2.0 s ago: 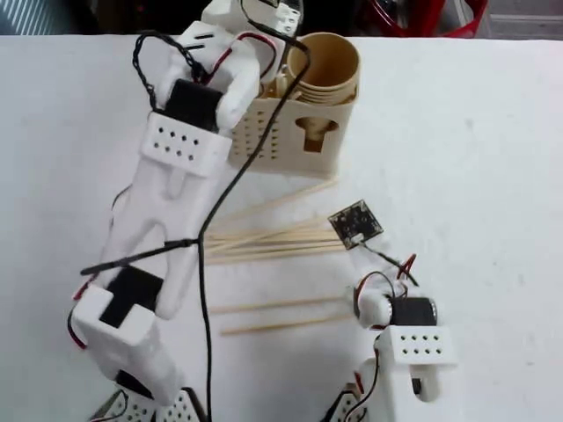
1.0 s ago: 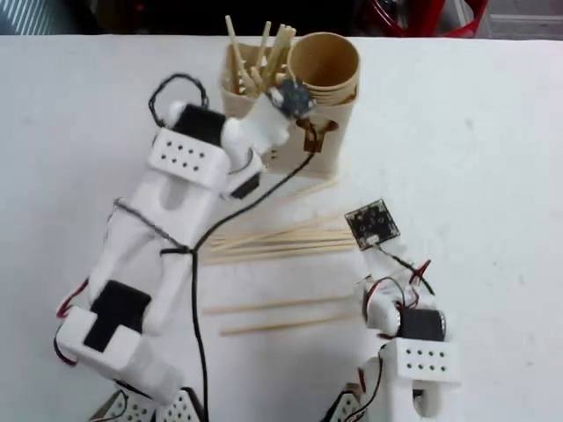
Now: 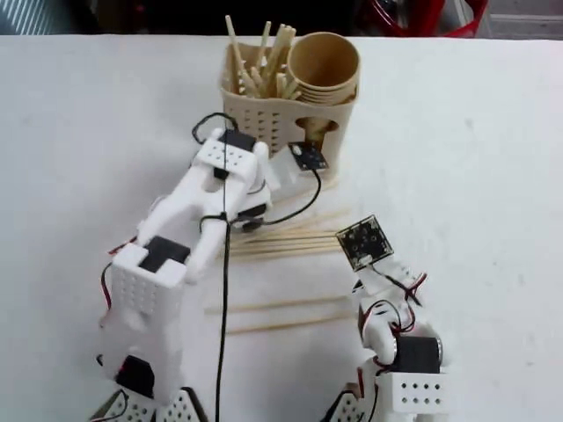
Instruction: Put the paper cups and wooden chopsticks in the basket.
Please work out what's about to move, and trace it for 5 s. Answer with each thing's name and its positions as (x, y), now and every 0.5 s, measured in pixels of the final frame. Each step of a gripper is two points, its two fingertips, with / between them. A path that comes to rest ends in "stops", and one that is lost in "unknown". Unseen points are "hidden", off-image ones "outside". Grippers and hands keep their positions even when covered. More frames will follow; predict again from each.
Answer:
wooden chopstick: (274, 233) (273, 229) (272, 225) (271, 223) hidden hidden (262, 57) (265, 70) (265, 76) stops
left gripper: (252, 218)/(259, 239) (259, 219)/(264, 235) (266, 220)/(270, 230) (264, 184)/(268, 190) (252, 104)/(257, 109) (255, 24)/(262, 28) (253, 14)/(260, 17) (247, 18)/(264, 24) (196, 56)/(218, 61) (133, 109)/(157, 110) (113, 145)/(135, 141)
right gripper: (364, 297)/(373, 293) (364, 297)/(373, 293) (364, 297)/(373, 293) (364, 297)/(373, 293) (364, 297)/(373, 293) (364, 297)/(373, 293) (364, 297)/(373, 293) (364, 297)/(373, 293) (363, 298)/(372, 293) (359, 293)/(368, 288) (343, 285)/(352, 275)

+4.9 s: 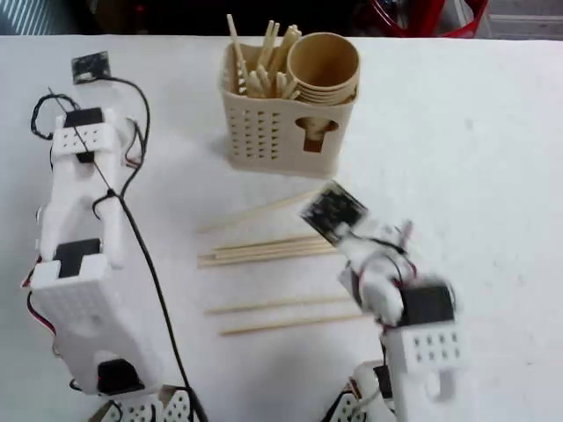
wooden chopstick: (280, 304) (280, 304) (280, 304) (283, 283) (288, 256) (292, 229) (271, 152) (250, 76) (224, 26) hidden hidden
wooden chopstick: (296, 324) (296, 323) (296, 322) (297, 297) (300, 266) (302, 235) (278, 157) (255, 80) (228, 30) hidden hidden
left gripper: (113, 144)/(135, 141) (115, 147)/(137, 143) (117, 149)/(139, 145) (118, 149)/(140, 146) (118, 149)/(140, 146) (118, 149)/(140, 146) (118, 149)/(140, 146) (118, 149)/(140, 146) (118, 149)/(140, 146) (121, 149)/(143, 146) (123, 148)/(145, 146)
right gripper: (348, 280)/(359, 272) (327, 301)/(331, 285) (305, 322)/(304, 298) (301, 301)/(300, 281) (301, 269)/(302, 256) (301, 237)/(304, 231) (277, 162)/(282, 157) (252, 87)/(260, 82) (218, 25)/(227, 19) (215, 24)/(228, 16) (213, 23)/(230, 13)

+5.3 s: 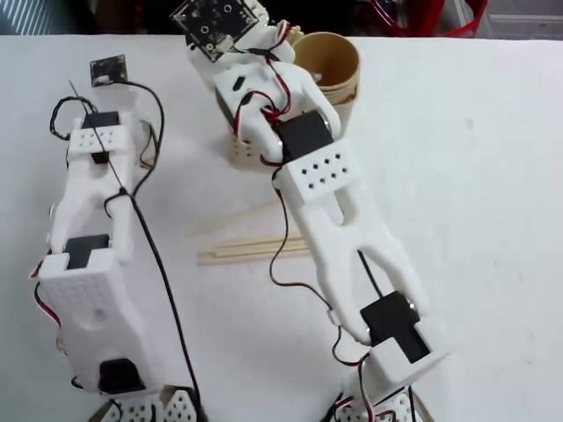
beige plastic basket: (289, 111) (289, 111) (303, 117) (310, 121) (307, 123) stops
stack of brown paper cups: (322, 81) (322, 81) (340, 83) (348, 85) (342, 87) stops
wooden chopstick: hidden (263, 77) (275, 83) (279, 88) (273, 90) stops
wooden chopstick: hidden (274, 79) (286, 83) (290, 88) (285, 91) stops
wooden chopstick: hidden (277, 81) (289, 85) (294, 90) (288, 92) stops
left gripper: (125, 148)/(147, 146) (160, 151)/(180, 157) (186, 154)/(203, 167) (185, 172)/(201, 188) (171, 199)/(186, 218) (193, 223)/(203, 244) (251, 236)/(253, 258) (262, 239)/(265, 259) (262, 243)/(264, 259) (260, 249)/(261, 257) (255, 246)/(257, 254)
right gripper: (211, 23)/(230, 11) (256, 113)/(273, 98) (318, 217)/(334, 204) (350, 267)/(365, 256) (354, 276)/(368, 265) (363, 285)/(377, 275) (376, 292)/(390, 285) (377, 298)/(391, 291) stops

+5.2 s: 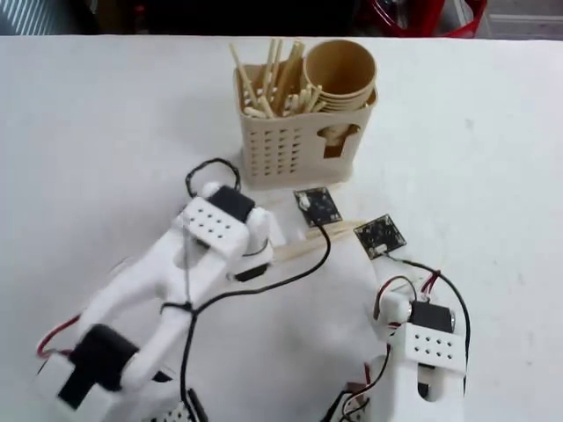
wooden chopstick: (283, 240) (268, 156) hidden (288, 40) hidden hidden hidden (278, 95) stops
left gripper: (253, 245)/(256, 252) (214, 186)/(218, 193) (255, 62)/(262, 66) (281, 15)/(288, 19) (277, 19)/(285, 22) (260, 19)/(275, 25) (218, 19)/(240, 26) (150, 68)/(172, 70) (115, 143)/(138, 140) (108, 150)/(130, 145) (101, 157)/(122, 150)
right gripper: (376, 300)/(390, 293) (376, 300)/(390, 293) (376, 300)/(390, 293) (376, 300)/(390, 293) (376, 300)/(390, 293) (376, 300)/(390, 293) (376, 299)/(390, 292) (362, 290)/(376, 280) (330, 275)/(342, 262) (303, 271)/(309, 255) (277, 266)/(277, 247)

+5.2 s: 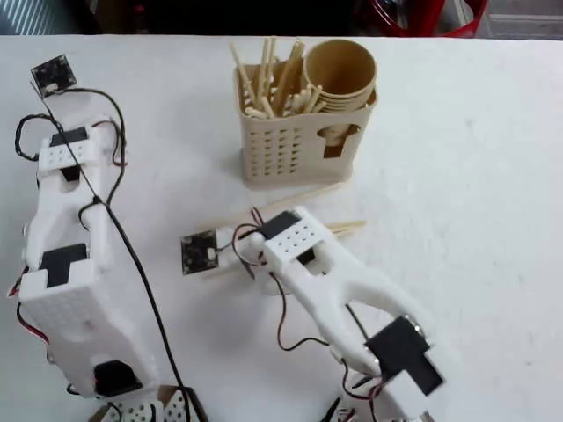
wooden chopstick: (277, 256) (276, 254) (280, 250) (290, 207) (273, 99) hidden hidden hidden (276, 91) stops
right gripper: (267, 265)/(264, 244) (263, 262)/(261, 246) (267, 254)/(266, 246) (288, 213)/(293, 206) (266, 93)/(274, 88) (252, 16)/(261, 12) (249, 15)/(266, 7) (243, 83)/(260, 69) (240, 214)/(244, 192) (254, 236)/(256, 214) (262, 245)/(263, 226)

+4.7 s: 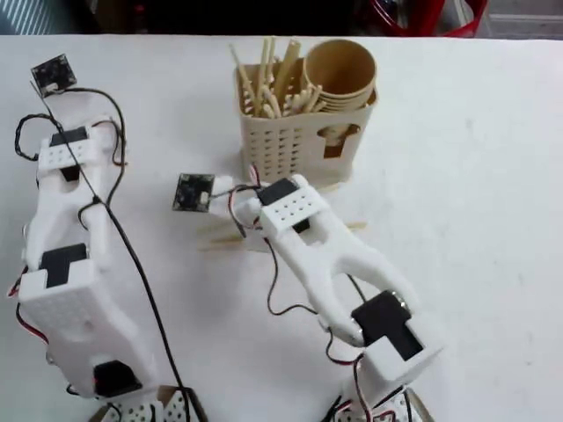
wooden chopstick: (289, 233) (289, 233) (291, 236) hidden hidden (240, 48) (224, 35) hidden hidden (277, 93) (277, 93)
wooden chopstick: (275, 239) (275, 239) (276, 240) hidden hidden (235, 41) (220, 30) hidden hidden (274, 91) (274, 91)
left gripper: (99, 160)/(119, 152) (99, 160)/(119, 152) (99, 160)/(119, 152) (99, 160)/(119, 152) (99, 160)/(119, 152) (99, 160)/(119, 152) (99, 160)/(119, 152) (99, 160)/(119, 152) (113, 147)/(135, 144) (145, 140)/(165, 149) (170, 149)/(185, 168)
right gripper: (259, 244)/(261, 222) (263, 245)/(264, 229) (264, 244)/(265, 236) (264, 235)/(266, 228) (258, 166)/(266, 160) (223, 31)/(240, 29) (212, 20)/(224, 13) (216, 17)/(234, 6) (275, 88)/(296, 76) (352, 203)/(371, 193) (377, 268)/(396, 260)

